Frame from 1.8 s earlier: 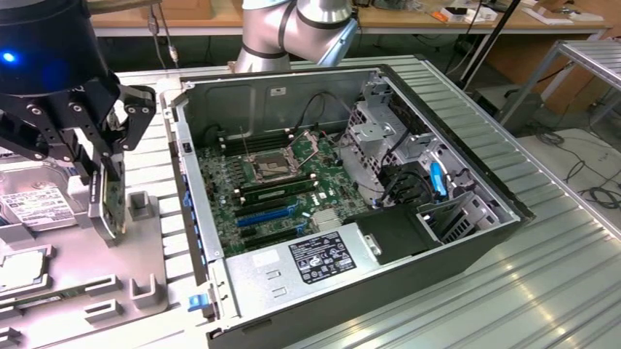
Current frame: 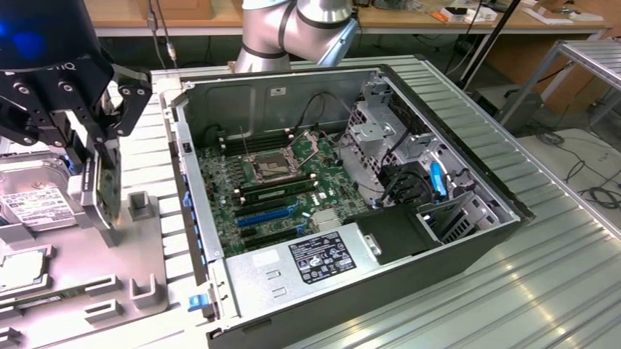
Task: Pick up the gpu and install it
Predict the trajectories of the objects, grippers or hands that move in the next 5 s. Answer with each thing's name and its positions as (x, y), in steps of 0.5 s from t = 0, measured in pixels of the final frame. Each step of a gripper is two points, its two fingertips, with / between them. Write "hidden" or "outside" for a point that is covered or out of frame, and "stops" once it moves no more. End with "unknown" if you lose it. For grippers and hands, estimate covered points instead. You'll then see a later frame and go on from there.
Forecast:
graphics card: (104, 171) (104, 169) (104, 168) (105, 167) (106, 165) (109, 165) (112, 164) (115, 163) (117, 162) stops
gripper: (110, 162)/(90, 165) (109, 160)/(89, 163) (108, 157)/(88, 160) (108, 157)/(88, 159) (113, 156)/(93, 159) (117, 155)/(97, 158) (119, 155)/(100, 157) (121, 155)/(101, 157) (124, 154)/(104, 157) stops

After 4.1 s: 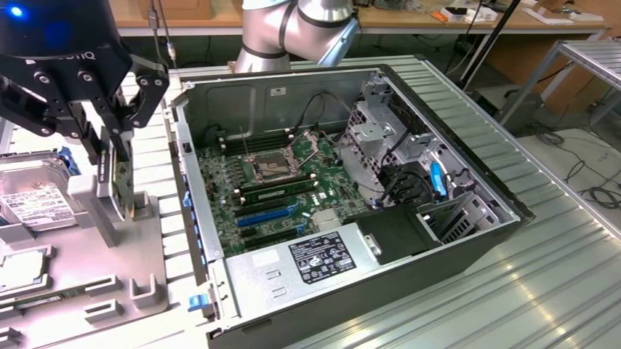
graphics card: (117, 162) (119, 161) (122, 161) (126, 160) (129, 159) (133, 159) (137, 158) (142, 157) (147, 156) (154, 155) (163, 153)
gripper: (124, 154)/(104, 157) (126, 154)/(106, 156) (128, 154)/(109, 156) (133, 153)/(114, 155) (136, 152)/(117, 155) (140, 152)/(121, 154) (144, 151)/(125, 153) (150, 150)/(131, 152) (155, 149)/(136, 152) (162, 148)/(144, 150) (171, 147)/(153, 149)

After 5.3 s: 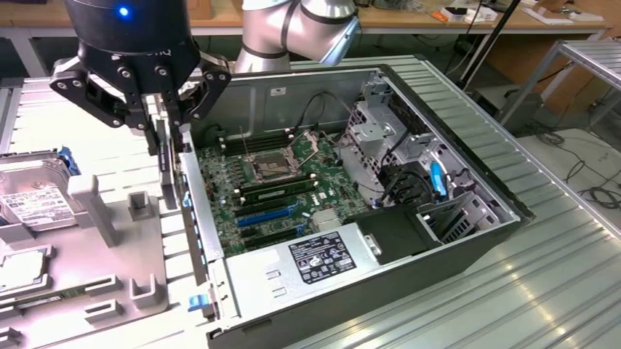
graphics card: (169, 152) (175, 151) (184, 149) (193, 147) (201, 146) (207, 145) (213, 144) (219, 143) (225, 142) (231, 141) (237, 140)
gripper: (176, 146)/(158, 148) (183, 145)/(165, 147) (191, 144)/(174, 146) (204, 142)/(187, 144) (210, 141)/(194, 143) (216, 140)/(199, 142) (222, 139)/(206, 141) (227, 138)/(211, 140) (233, 137)/(217, 139) (240, 136)/(224, 138) (245, 135)/(230, 137)

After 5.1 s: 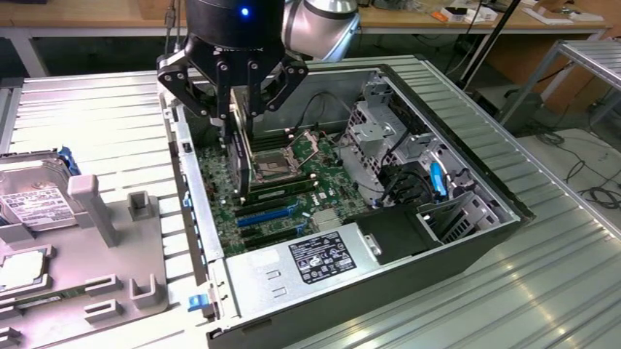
graphics card: (239, 140) (243, 139) (247, 138) (251, 138) (256, 137) (261, 136) (267, 135) (272, 134) (277, 133) (282, 132) (288, 131)
gripper: (246, 135)/(231, 137) (250, 135)/(235, 137) (254, 134)/(239, 136) (258, 134)/(243, 135) (262, 133)/(247, 135) (267, 132)/(252, 134) (272, 131)/(258, 133) (278, 131)/(263, 132) (285, 129)/(271, 131) (290, 129)/(276, 130) (295, 128)/(281, 130)

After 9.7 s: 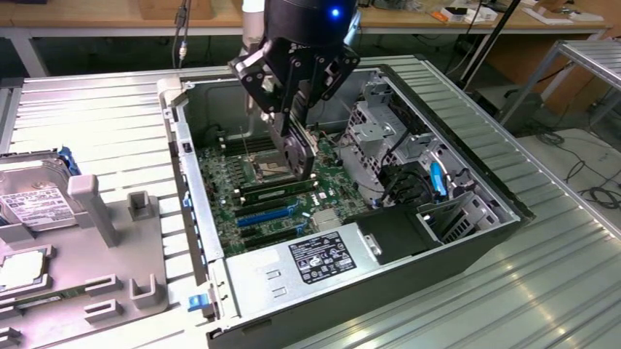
graphics card: (287, 129) (286, 128) (285, 128) (283, 127) (282, 127) (281, 127) (279, 126) stops

